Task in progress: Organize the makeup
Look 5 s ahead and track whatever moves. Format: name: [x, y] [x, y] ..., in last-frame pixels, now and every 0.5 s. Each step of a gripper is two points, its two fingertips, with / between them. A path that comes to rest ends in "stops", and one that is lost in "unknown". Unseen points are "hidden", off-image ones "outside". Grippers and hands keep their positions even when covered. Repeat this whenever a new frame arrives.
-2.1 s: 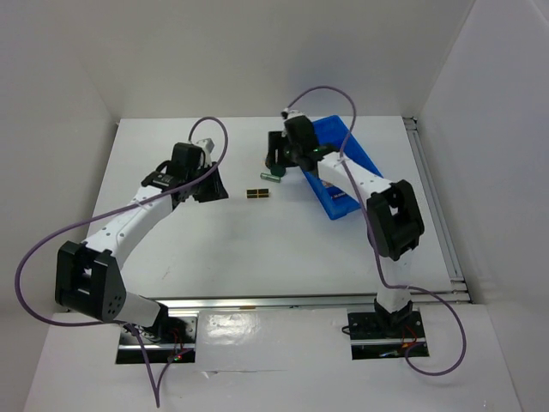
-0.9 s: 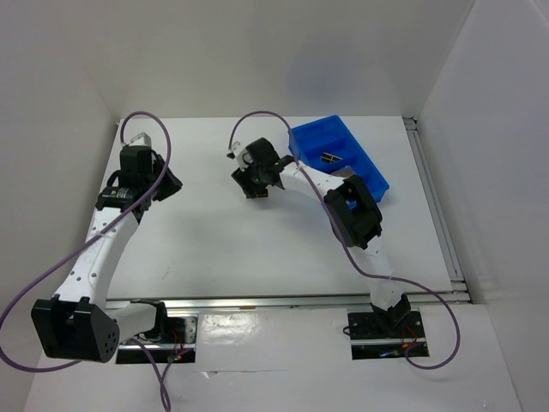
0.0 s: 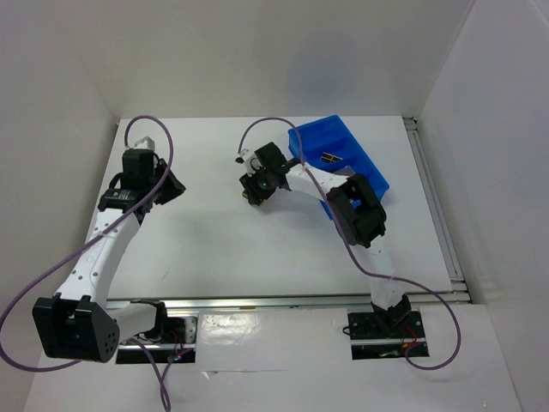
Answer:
black and gold lipstick: [253, 197] [264, 196] [312, 167] [323, 159] hidden hidden hidden [323, 164] hidden [323, 164] [323, 164]
beige makeup sponge: hidden [271, 159] [271, 159] [271, 159] [271, 159] [271, 159] hidden hidden hidden [310, 126] [309, 142]
robot's left gripper: [179, 189]/[184, 186] [178, 189]/[183, 186] [179, 187]/[184, 185] [177, 187]/[182, 185] [177, 188]/[182, 185] [177, 188]/[181, 186] [177, 189]/[181, 186] [179, 191]/[183, 188] [191, 195]/[199, 191] [216, 195]/[238, 190] [218, 197]/[240, 191]
robot's right gripper: [249, 203]/[256, 197] [255, 199]/[260, 196] [317, 160]/[323, 163] [322, 142]/[329, 150] [310, 146]/[322, 152] [258, 149]/[270, 145] [261, 169]/[276, 164] [258, 159]/[271, 154] [261, 152]/[262, 151] [301, 119]/[302, 119] [303, 120]/[318, 122]

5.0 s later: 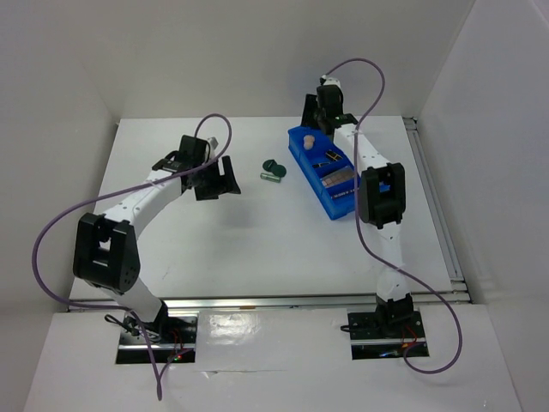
dark green round puff: [269, 165] [269, 165] [269, 165] [269, 164] [263, 162] [265, 141] [293, 124] [308, 136] hidden hidden hidden
dark green round puff: [278, 170] [278, 170] [278, 170] [277, 170] [271, 168] [267, 168] [265, 169] [265, 169] [265, 169] [265, 169] [270, 166]
robot's left gripper: [218, 197]/[240, 191] [215, 194]/[236, 189] [210, 199]/[232, 194] [210, 199]/[232, 194] [209, 199]/[231, 194] [208, 198]/[230, 193] [208, 198]/[230, 193] [209, 198]/[230, 193] [208, 198]/[229, 193] [198, 195]/[220, 189] [197, 195]/[219, 189]
robot's right gripper: [303, 120]/[318, 122] [277, 143]/[286, 141] [256, 156]/[271, 150] [262, 164]/[273, 160] [262, 161]/[262, 161] [253, 138]/[253, 138] [297, 114]/[297, 114] [299, 118]/[315, 120] [251, 146]/[271, 140] [256, 168]/[275, 162] [266, 167]/[266, 167]

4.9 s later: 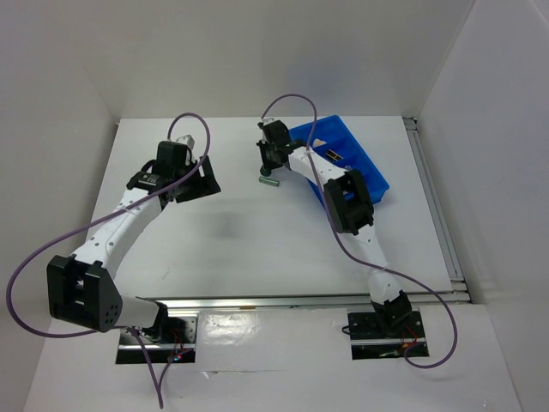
dark green round puff: [265, 170] [302, 143] [319, 134] [311, 136] stops
small green tube: [269, 181] [269, 181] [269, 181] [269, 181] [269, 181] [269, 182] [275, 182] [312, 156] [332, 145] [322, 153] [317, 157]
robot's left gripper: [197, 195]/[219, 189] [198, 195]/[220, 189] [199, 195]/[220, 189] [198, 194]/[220, 188] [195, 185]/[217, 179] [187, 185]/[210, 178] stops
robot's right gripper: [265, 167]/[265, 167] [288, 136]/[288, 136] [311, 119]/[328, 123] [297, 145]/[302, 144] [254, 179]/[268, 167] [265, 183]/[269, 179] [268, 180]/[272, 177] [318, 130]/[322, 131] [331, 140]/[335, 142] [319, 143]/[335, 155] [353, 119]/[378, 133]

